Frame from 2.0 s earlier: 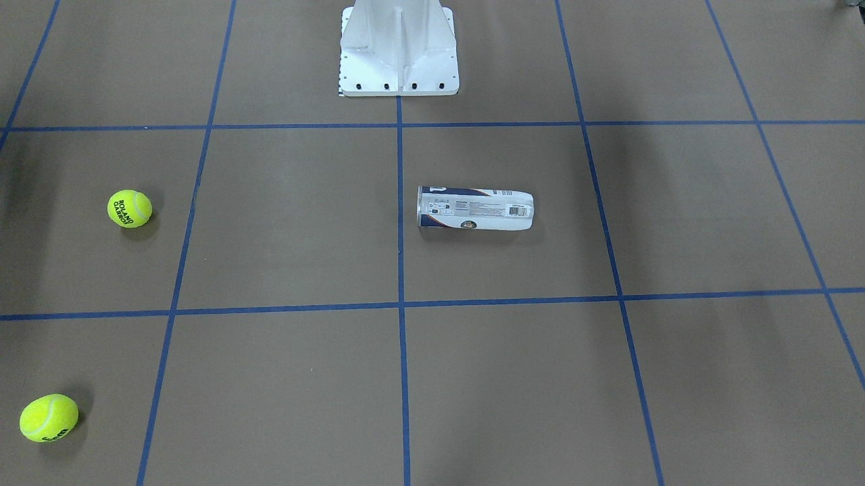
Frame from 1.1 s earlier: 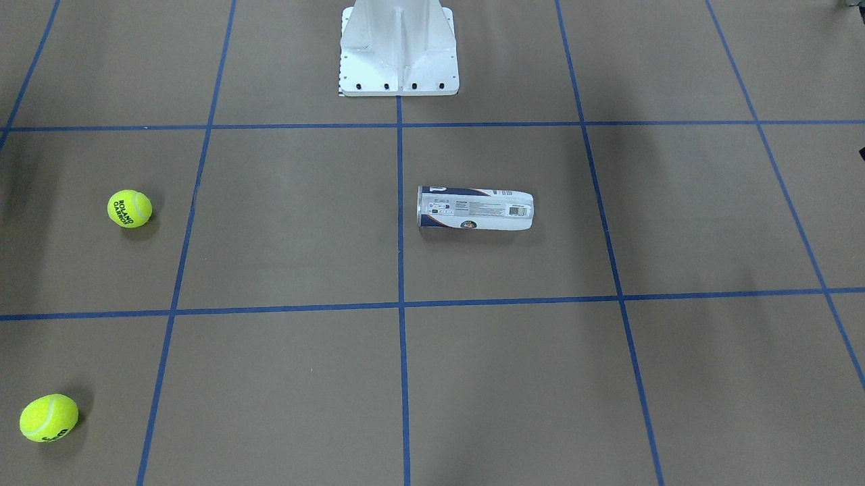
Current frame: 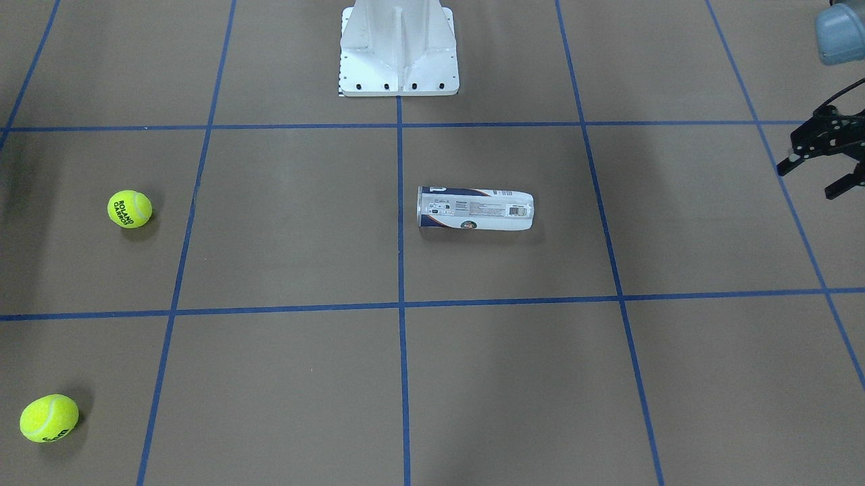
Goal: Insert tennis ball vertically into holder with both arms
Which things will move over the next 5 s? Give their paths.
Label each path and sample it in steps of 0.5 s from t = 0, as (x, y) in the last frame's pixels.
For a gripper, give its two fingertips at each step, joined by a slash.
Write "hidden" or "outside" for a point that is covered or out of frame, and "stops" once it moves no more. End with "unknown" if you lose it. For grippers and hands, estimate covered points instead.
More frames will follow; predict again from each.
robot's left gripper: (825, 196)/(778, 173) (650, 226)/(608, 188) (502, 214)/(475, 175) (436, 223)/(420, 181) (427, 234)/(424, 192) (413, 222)/(414, 181) (409, 220)/(412, 181) (416, 220)/(420, 182) (417, 220)/(421, 182) (413, 222)/(417, 185) (410, 226)/(416, 189)

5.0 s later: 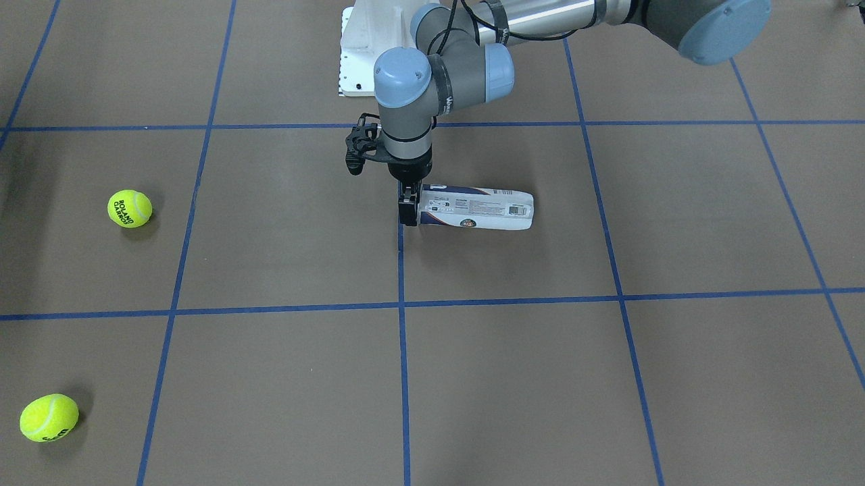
white and blue tennis ball can: (474, 208) (475, 209) (476, 211) (476, 210) (476, 210) (476, 209) (476, 210) (472, 211) (456, 209) (418, 203) (381, 197)
robot's left gripper: (410, 225)/(416, 189) (414, 228)/(418, 191) (419, 230)/(424, 193) (420, 229)/(424, 193) (421, 231)/(425, 194) (419, 231)/(423, 195) (417, 232)/(420, 196) (416, 231)/(419, 199) (392, 223)/(392, 192) (361, 201)/(342, 165) (375, 206)/(349, 165)

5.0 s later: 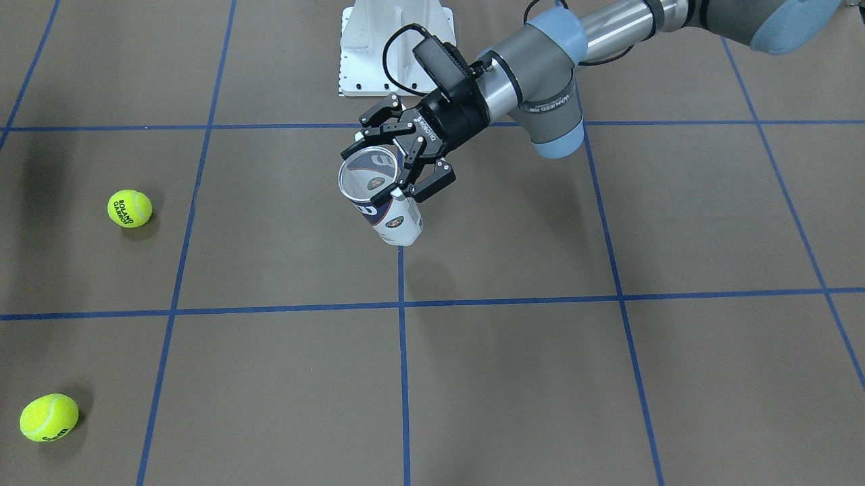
white and blue tennis ball can: (381, 197) (382, 197) (386, 195) (390, 194) (393, 192) stops
yellow tennis ball: (130, 208) (130, 208) (130, 208) (130, 208) (130, 208) (131, 208) (132, 208) (137, 208) (167, 210) (197, 212) (245, 189)
robot's left gripper: (375, 205)/(348, 165) (383, 197)/(356, 156) (392, 186)/(367, 149) (395, 185)/(370, 149) (396, 186)/(371, 149) (401, 189)/(377, 154) stops
robot's right gripper: outside (30, 210)/outside (100, 193)/(51, 205) (134, 188)/(85, 197) (144, 191)/(96, 199) (152, 199)/(104, 206) (152, 205)/(111, 211) (155, 205)/(122, 211) (186, 213)/(152, 219) (217, 211)/(183, 215) (251, 192)/(216, 195)

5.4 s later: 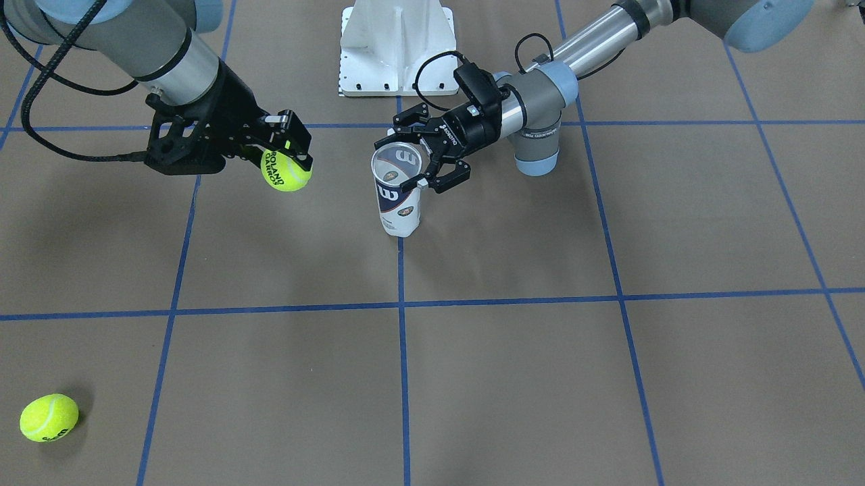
yellow tennis ball: (285, 169) (326, 154) (356, 143) (377, 135) (382, 134) (390, 150) (399, 174) hidden hidden hidden hidden
robot's right gripper: (304, 169)/(269, 170) (350, 153)/(314, 155) (377, 141)/(341, 143) (397, 136)/(360, 138) (403, 135)/(366, 138) (409, 138)/(364, 140) (409, 140)/(357, 142) (340, 186)/(289, 182) (170, 301)/(115, 291) (68, 379)/(11, 365) (63, 410)/(10, 393)

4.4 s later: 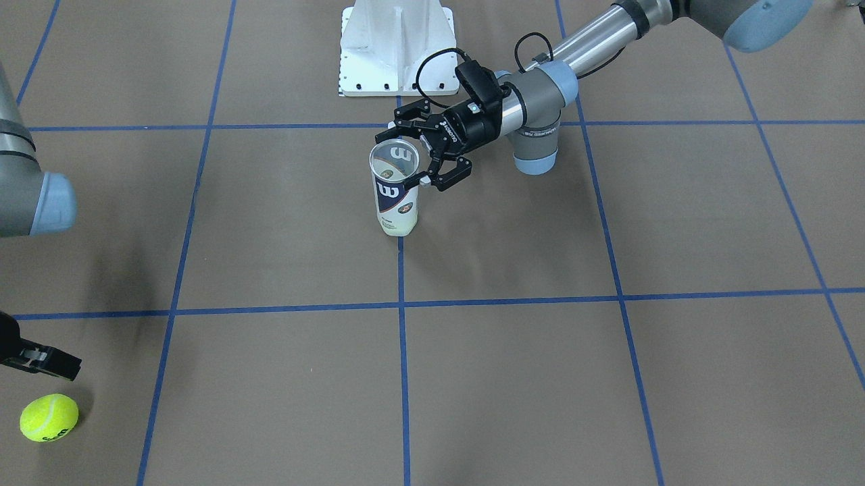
yellow tennis ball: (49, 417) (49, 417) (49, 417) (52, 414) (58, 408) (83, 384) (206, 274) (329, 163) (363, 141) (384, 131) (389, 147)
robot's right gripper: (75, 369)/(18, 356) (60, 407)/(6, 390) (77, 412)/(24, 395) (76, 416)/(25, 401) (70, 417)/(33, 406) (111, 381)/(72, 369) (262, 236)/(227, 224) (363, 155)/(328, 149) (392, 135)/(356, 131) (405, 132)/(369, 128) (412, 137)/(376, 133)

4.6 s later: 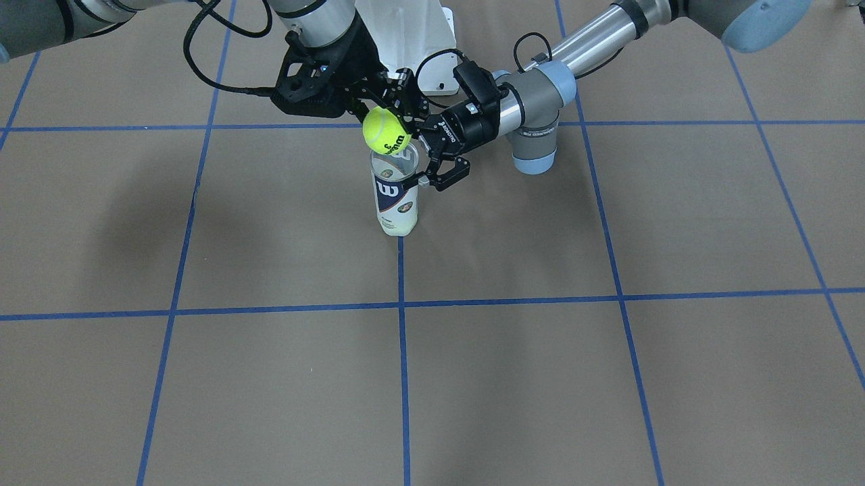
yellow tennis ball: (387, 130) (389, 149) (391, 168) (393, 184) stops
robot's left gripper: (399, 185)/(374, 144) (400, 185)/(375, 144) (400, 185)/(375, 144) (401, 178)/(375, 136) (460, 143)/(431, 97) (561, 203)/(517, 164) (642, 280)/(583, 251) (752, 350)/(684, 330) (802, 345)/(739, 334) (855, 301)/(799, 291) outside/(837, 240)
robot's right gripper: (406, 132)/(370, 129) (412, 137)/(376, 133) (417, 136)/(366, 130) (413, 139)/(362, 133) (358, 176)/(308, 166) (236, 240)/(184, 228) (101, 288)/(39, 278) (46, 296)/outside (16, 290)/outside outside outside

